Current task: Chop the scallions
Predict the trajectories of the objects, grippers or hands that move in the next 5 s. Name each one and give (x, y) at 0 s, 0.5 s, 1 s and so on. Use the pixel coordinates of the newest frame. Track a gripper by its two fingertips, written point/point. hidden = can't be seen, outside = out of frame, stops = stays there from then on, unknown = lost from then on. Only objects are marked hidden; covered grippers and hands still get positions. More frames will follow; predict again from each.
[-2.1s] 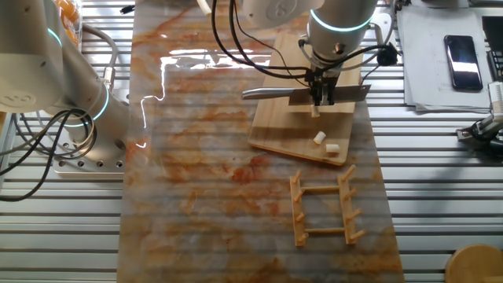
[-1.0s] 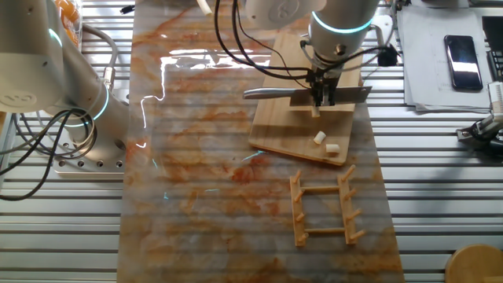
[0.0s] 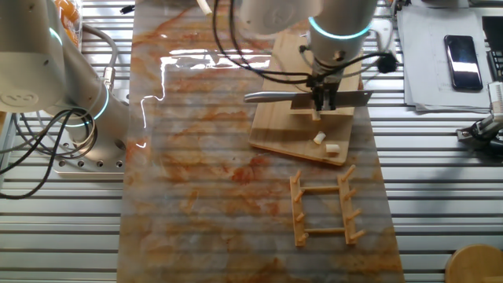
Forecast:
steel kitchen knife: (313, 99) (317, 99) (313, 99) (309, 101) (311, 100) (317, 99) (312, 99) (305, 100) (305, 97) (309, 91) (310, 85)
gripper: (322, 105)/(322, 106) (320, 106)/(320, 106) (315, 107)/(315, 108) (313, 108)/(313, 108) (322, 106)/(322, 107) (325, 106)/(325, 106) (315, 106)/(315, 106) (306, 107)/(306, 107) (309, 106)/(309, 106) (316, 96)/(316, 96) (313, 90)/(313, 90)

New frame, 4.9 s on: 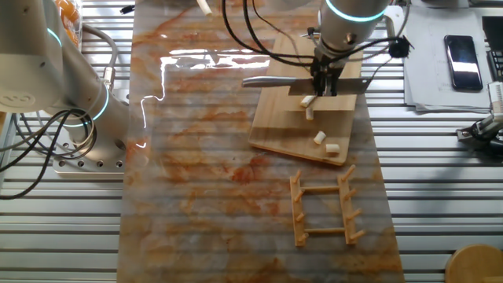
gripper: (316, 92)/(316, 93) (313, 89)/(313, 90) (313, 87)/(313, 87) (317, 82)/(318, 82) (322, 81)/(322, 81) (321, 79)/(321, 79) (310, 88)/(311, 88) stops

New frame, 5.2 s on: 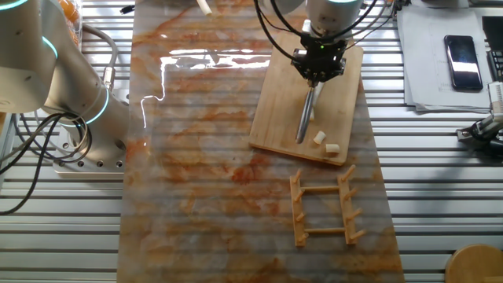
steel kitchen knife: (312, 89) (316, 88) (320, 87) (322, 86) (323, 85) (326, 85) (326, 84) (322, 82) (318, 79) (324, 78) (329, 78)
long white scallion stalk: (317, 92) (319, 92) (321, 92) (322, 92) (324, 92) stops
gripper: (312, 86)/(313, 86) (315, 86)/(315, 87) (318, 83)/(318, 83) (318, 83)/(318, 83) (320, 82)/(321, 82) (324, 83)/(324, 83) (323, 80)/(323, 80) (323, 77)/(324, 77) (325, 79)/(326, 80) (332, 85)/(332, 85) (333, 86)/(333, 86)

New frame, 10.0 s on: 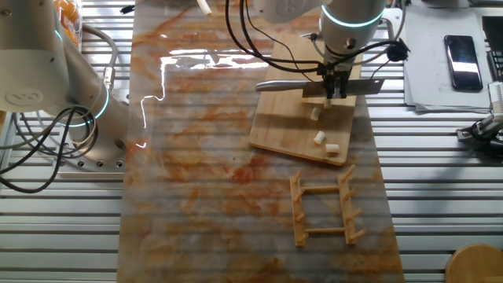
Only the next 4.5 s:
steel kitchen knife: (325, 87) (326, 88) (325, 88) (319, 90) (315, 92) (326, 91) (334, 93) (335, 92) (328, 95) (318, 98)
long white scallion stalk: (328, 94) (328, 94) (327, 94) (324, 96) (322, 97) (328, 97) (333, 99) (333, 99) (327, 101) (318, 104)
gripper: (330, 95)/(330, 95) (332, 96)/(332, 96) (329, 95)/(329, 96) (322, 96)/(322, 97) (321, 99)/(321, 99) (328, 98)/(328, 98) (339, 101)/(339, 102) (340, 100)/(340, 100) (331, 102)/(331, 102) (325, 105)/(325, 105)

